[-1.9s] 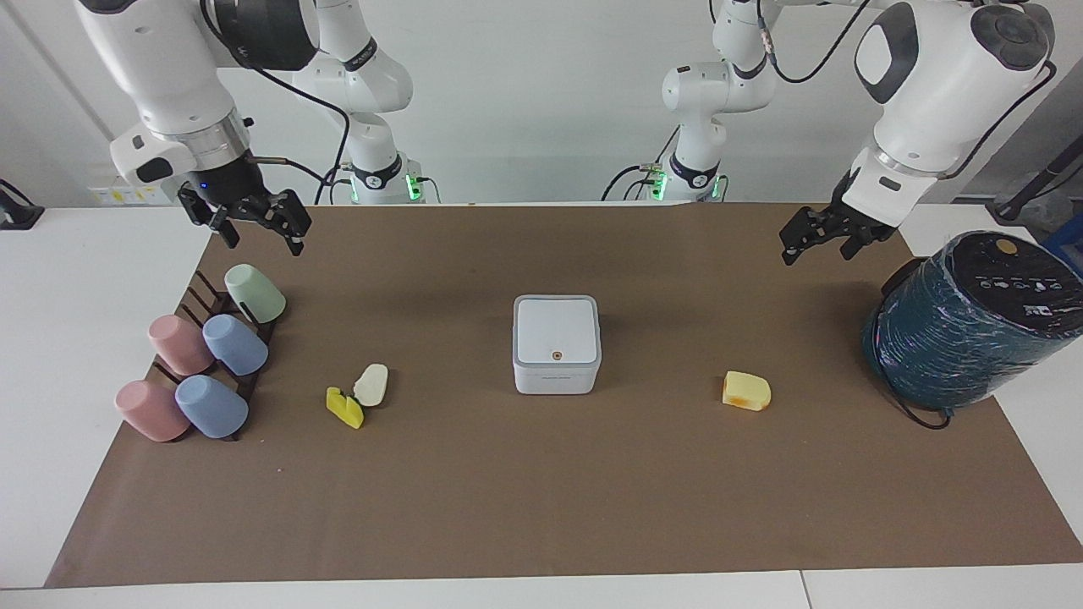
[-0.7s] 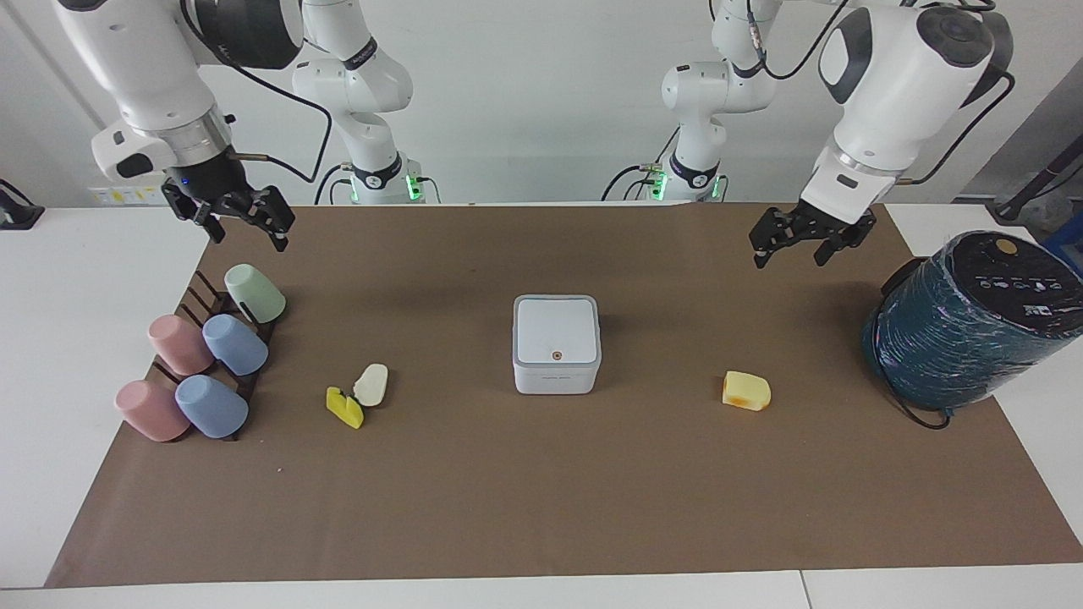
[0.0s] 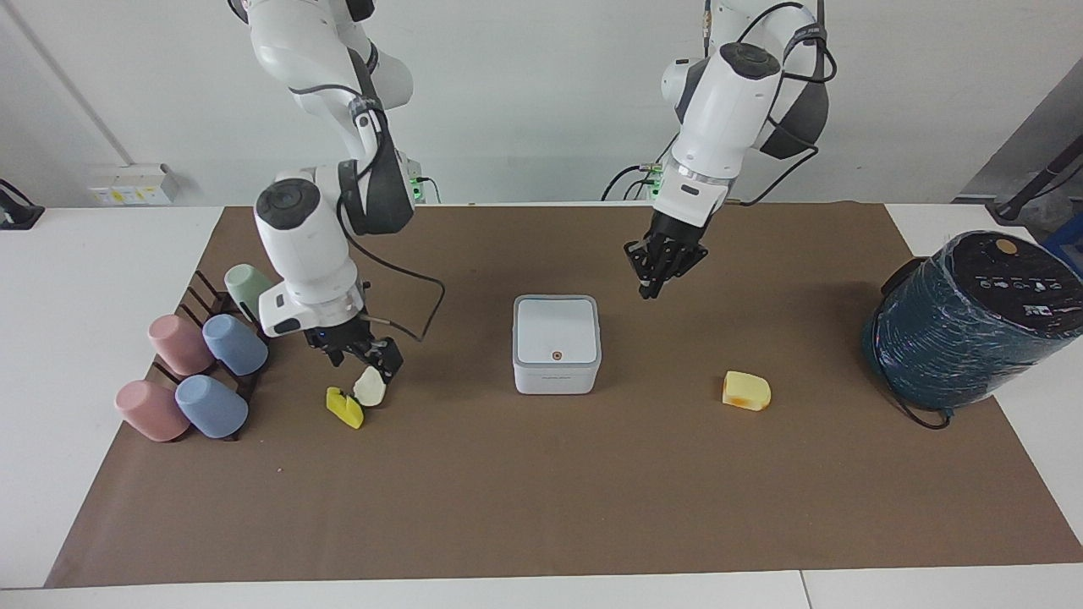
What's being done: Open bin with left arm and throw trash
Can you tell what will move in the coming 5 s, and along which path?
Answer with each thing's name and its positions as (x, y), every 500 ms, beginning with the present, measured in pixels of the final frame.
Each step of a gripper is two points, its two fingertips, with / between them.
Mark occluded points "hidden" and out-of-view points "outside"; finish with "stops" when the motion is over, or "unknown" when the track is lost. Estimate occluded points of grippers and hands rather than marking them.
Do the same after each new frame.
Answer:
off-white scrap: (371, 384) (371, 386) (371, 386) (371, 386) (364, 384) (380, 343) (407, 340) (552, 342) (552, 346) stops
robot's left gripper: (646, 296)/(653, 295) (593, 338)/(596, 337) (565, 353)/(566, 353) (560, 353)/(562, 353) (639, 340)/(641, 339) (699, 349)/(719, 344) (715, 360)/(758, 354) (726, 379)/(769, 377) (721, 395)/(765, 396) (734, 400)/(755, 400) (745, 397)/(752, 398)
robot's right gripper: (338, 361)/(384, 377) (361, 372)/(403, 387) (352, 374)/(394, 389) (359, 382)/(388, 392) (369, 377)/(377, 381) (408, 321)/(413, 324) (508, 322)/(511, 325) (567, 338)/(570, 341) (556, 331)/(575, 346) (550, 325)/(574, 344) (525, 319)/(553, 334)

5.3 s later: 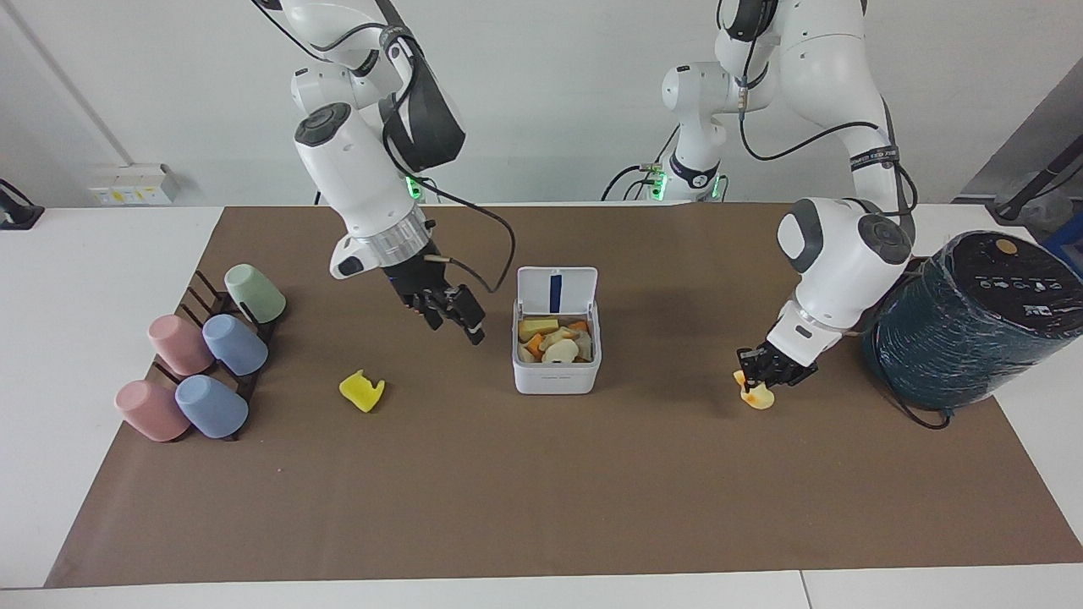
bright yellow scrap: (360, 392) (360, 392) (360, 392) (360, 395) (350, 384) (387, 355) (465, 323) (554, 341) (565, 344) (571, 343) (574, 343)
pale yellow-orange chunk: (755, 391) (769, 367) (779, 352) (799, 325) (792, 312) (779, 311) (772, 313) (764, 317) (742, 326) (689, 338) (625, 347)
robot's left gripper: (750, 391)/(757, 391) (766, 364)/(774, 365) (790, 330)/(798, 330) (798, 310)/(806, 310) (784, 307)/(792, 306) (766, 309)/(774, 308) (767, 310)/(775, 309) (766, 311)/(774, 310) (710, 330)/(717, 329) (640, 348)/(647, 347) (618, 347)/(625, 345)
robot's right gripper: (442, 327)/(479, 340) (327, 373)/(380, 368) (330, 406)/(378, 392) (353, 400)/(368, 396) (346, 384)/(347, 384) (337, 330)/(338, 330) (474, 323)/(475, 323) (562, 334)/(566, 335) (549, 323)/(582, 331) (482, 311)/(523, 319) (369, 314)/(416, 323)

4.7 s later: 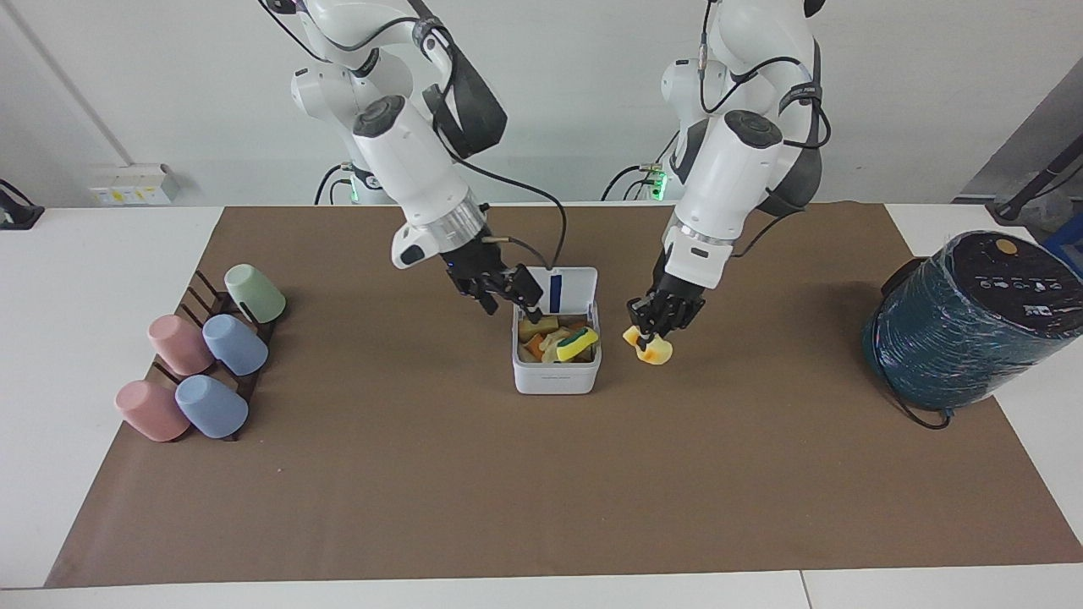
bright yellow scrap: (575, 343) (574, 343) (558, 343) (538, 338) stops
pale yellow-orange chunk: (650, 347) (606, 347) (582, 352) (555, 342) (560, 335) (569, 321) (574, 318) (565, 332) stops
robot's left gripper: (632, 348)/(638, 346) (598, 347)/(604, 347) (567, 349)/(574, 348) (546, 340)/(553, 339) (549, 333)/(568, 330) (552, 318)/(596, 310) (557, 319)/(602, 312) (561, 319)/(605, 311) (646, 316)/(692, 306) (755, 313)/(805, 306) (790, 274)/(843, 269)
robot's right gripper: (430, 310)/(474, 318) (322, 302)/(374, 312) (269, 271)/(327, 279) (264, 252)/(322, 261) (240, 249)/(299, 257) (238, 247)/(298, 254) (235, 233)/(295, 240) stops

